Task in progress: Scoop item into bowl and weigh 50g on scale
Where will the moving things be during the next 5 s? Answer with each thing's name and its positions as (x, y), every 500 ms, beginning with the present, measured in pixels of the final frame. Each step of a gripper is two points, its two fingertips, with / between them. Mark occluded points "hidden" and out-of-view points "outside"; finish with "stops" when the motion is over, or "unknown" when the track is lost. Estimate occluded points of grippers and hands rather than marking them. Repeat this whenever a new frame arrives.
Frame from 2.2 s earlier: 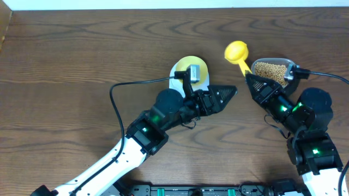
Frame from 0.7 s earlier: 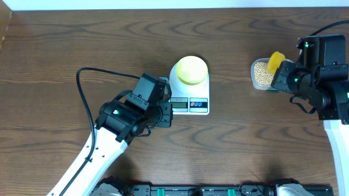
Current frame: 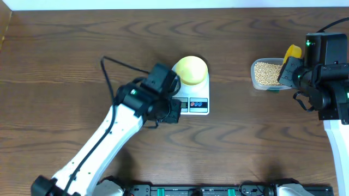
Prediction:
yellow measuring scoop: (292, 58) (295, 61) (293, 69) (287, 71) stops
robot's left gripper: (174, 114)/(175, 114) (177, 101)/(178, 101) (176, 102)/(177, 102) (185, 98)/(186, 98) (191, 108)/(192, 108) (193, 102)/(193, 102) stops
robot's right gripper: (293, 69)/(293, 69) (303, 69)/(303, 69) (296, 73)/(296, 73) (293, 73)/(293, 73) stops

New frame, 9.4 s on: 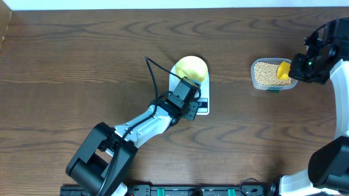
robot's left gripper: (190, 104)/(191, 104) (192, 101)/(193, 102) (192, 102)/(193, 103) (192, 103)/(193, 103) (193, 102)/(194, 103) (192, 103)/(193, 104) (191, 104)/(192, 104) (186, 104)/(191, 106) (167, 87)/(192, 99) (124, 84)/(156, 87) (126, 93)/(157, 95)

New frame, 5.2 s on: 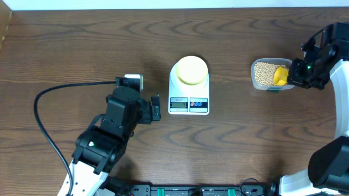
yellow measuring scoop: (284, 77) (284, 77) (284, 77) (284, 77) (285, 74) (287, 68) (287, 70) (285, 73) (281, 73) (276, 74) (273, 74)
robot's left gripper: (127, 94)/(157, 97) (125, 104)/(155, 107) (125, 105)/(155, 107) (124, 104)/(154, 106) (124, 103)/(154, 105) (125, 103)/(155, 105) stops
robot's right gripper: (290, 81)/(290, 81) (289, 86)/(289, 86) (288, 88)/(288, 88) (288, 88)/(288, 88) (289, 87)/(289, 87) (293, 76)/(293, 76) (292, 78)/(292, 78) (290, 82)/(290, 82) (280, 85)/(280, 85) (275, 86)/(275, 86) (272, 86)/(272, 86)

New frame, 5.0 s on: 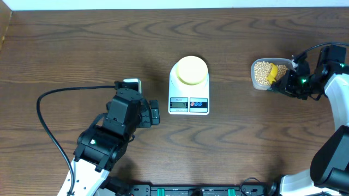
yellow measuring scoop: (273, 74) (273, 73) (273, 73) (278, 72) (284, 71) (283, 65) (265, 58) (238, 54) (217, 55) (207, 57) (203, 58)
robot's right gripper: (272, 86)/(272, 86) (276, 85)/(276, 85) (276, 84)/(276, 84) (284, 84)/(284, 84) (294, 85)/(294, 85) (294, 83)/(294, 83) (274, 77)/(274, 77) (255, 72)/(255, 72) (230, 69)/(230, 69) (215, 72)/(215, 72) (213, 71)/(213, 71)

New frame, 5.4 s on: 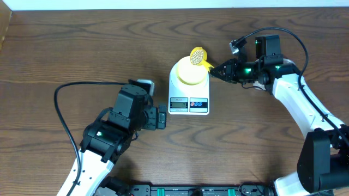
yellow measuring scoop: (201, 58) (200, 58) (200, 58) (200, 58) (200, 58) (200, 59) (202, 60) (202, 62) (199, 64) stops
robot's left gripper: (139, 104)/(167, 109) (149, 104)/(174, 117) (144, 97)/(169, 108) (146, 95)/(171, 108) (145, 92)/(170, 104) stops

